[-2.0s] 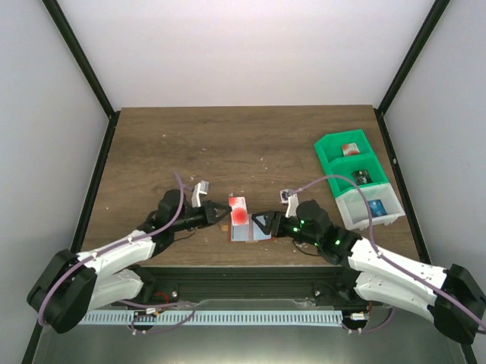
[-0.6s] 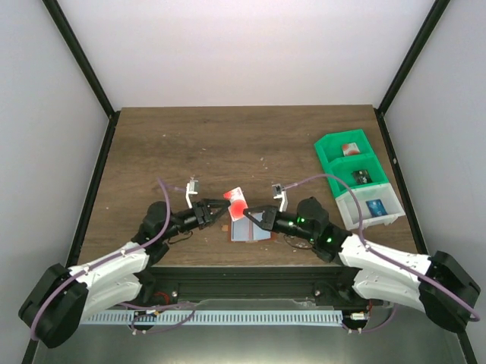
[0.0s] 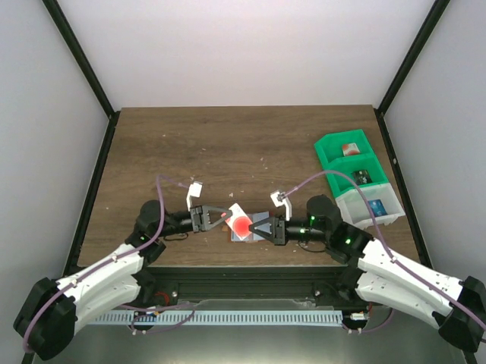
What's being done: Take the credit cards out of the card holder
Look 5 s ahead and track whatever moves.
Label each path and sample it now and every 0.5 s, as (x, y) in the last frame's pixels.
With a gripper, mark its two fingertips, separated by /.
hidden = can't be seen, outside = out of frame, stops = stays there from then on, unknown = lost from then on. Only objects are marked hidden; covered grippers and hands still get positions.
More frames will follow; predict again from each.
red and white credit card: (238, 221) (238, 219) (238, 217) (266, 172) (305, 138) (339, 135) (349, 141) (351, 144) (351, 147) stops
robot's left gripper: (232, 211)/(232, 211) (228, 211)/(228, 211) (229, 207)/(229, 207) (227, 202)/(229, 201) (214, 187)/(232, 189) (205, 191)/(226, 200) stops
robot's right gripper: (249, 227)/(249, 227) (252, 224)/(254, 224) (251, 218)/(252, 219) (262, 192)/(262, 192) (317, 139)/(317, 139) (346, 131)/(346, 131) (357, 140)/(357, 140) (360, 142)/(360, 142) (360, 145)/(361, 146) (363, 144)/(367, 147) (359, 136)/(365, 140)

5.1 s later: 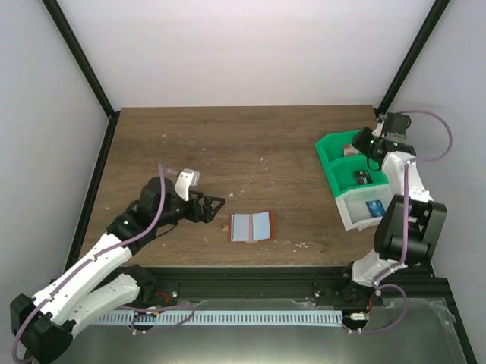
robot's left gripper: (203, 192)/(224, 200) (217, 205)/(235, 207) (226, 220)/(241, 216) (234, 219)/(247, 214) (241, 222)/(254, 216) (232, 221)/(249, 217) (234, 223)/(251, 218) stops
robot's right gripper: (354, 137)/(360, 141) (311, 174)/(317, 176) (276, 220)/(282, 222) (257, 232)/(262, 233) (258, 234)/(263, 235) (258, 234)/(262, 235) (258, 234)/(262, 235) (252, 226)/(256, 227) (249, 229)/(252, 230) stops

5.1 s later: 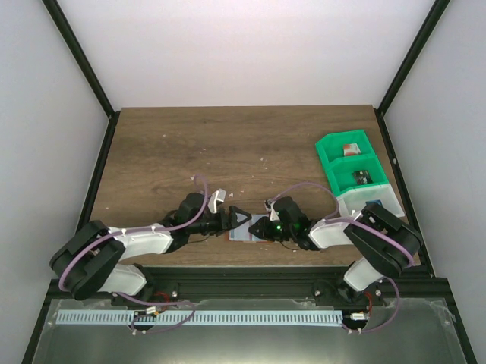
robot's left gripper: (238, 221)/(252, 215) (235, 224)/(250, 218) (234, 225)/(250, 219) (233, 225)/(249, 219) (237, 224)/(252, 218) (239, 224)/(253, 217) (240, 224)/(253, 217) (246, 223)/(258, 217) (250, 226)/(262, 219) (255, 224)/(266, 217) (245, 219)/(257, 212)
robot's right gripper: (249, 230)/(251, 230) (249, 230)/(251, 231) (249, 230)/(251, 231) (249, 230)/(251, 231) (249, 230)/(251, 231) (249, 230)/(251, 231) (252, 228)/(254, 228) (257, 226)/(259, 226) (260, 225)/(262, 225) (266, 223)/(269, 224) (264, 227)/(267, 227)

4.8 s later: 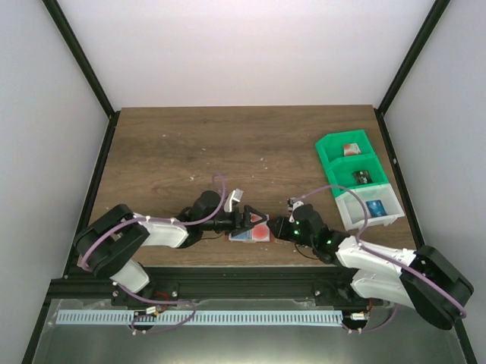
robot's left gripper: (254, 223)/(267, 216) (245, 220)/(253, 216) (245, 225)/(250, 222) (246, 224)/(251, 222) (247, 224)/(252, 222) (249, 224)/(252, 223) stops

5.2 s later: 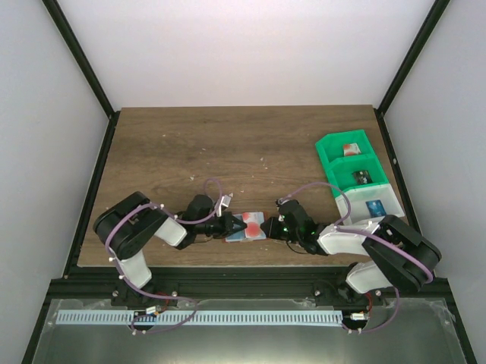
red and white credit card: (252, 225) (252, 226) (253, 226) (252, 226) (250, 224) (250, 228) (246, 226) (240, 221) (234, 215) (229, 202) (229, 198)
robot's left gripper: (247, 224)/(247, 224) (246, 227)/(246, 227) (245, 226)/(248, 225) (247, 225)/(249, 225) (245, 222)/(245, 222) (244, 227)/(244, 227) (244, 227)/(244, 227) (237, 222)/(237, 222) (228, 214)/(228, 214) (223, 203)/(223, 203) (223, 198)/(223, 198)
robot's right gripper: (261, 226)/(263, 226) (262, 227)/(264, 227) (262, 227)/(264, 228) (261, 227)/(263, 228) (262, 227)/(263, 228) (259, 224)/(263, 225) (255, 228)/(257, 228) (253, 223)/(255, 223) (253, 217)/(256, 217) (246, 208)/(254, 208) (244, 210)/(249, 213)

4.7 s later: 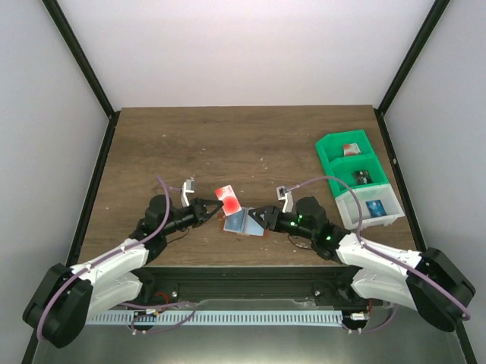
red and white credit card: (229, 200) (230, 196) (231, 196) (239, 185) (276, 169) (314, 152) (343, 141) (351, 143) (351, 147) (349, 149) hidden
robot's left gripper: (223, 201)/(223, 201) (224, 198)/(224, 198) (225, 199)/(225, 199) (222, 201)/(228, 196) (217, 185)/(232, 184) (214, 195)/(231, 201) (211, 196)/(227, 204) (211, 197)/(228, 205) (211, 197)/(228, 205) (211, 196)/(228, 204) (213, 204)/(231, 207)
robot's right gripper: (248, 212)/(255, 213) (240, 210)/(245, 212) (240, 206)/(240, 206) (248, 194)/(248, 194) (293, 160)/(293, 160) (337, 145)/(337, 145) (346, 147)/(346, 147) (355, 148)/(355, 148) (363, 148)/(365, 148) (366, 144)/(369, 144) (338, 136)/(344, 138)

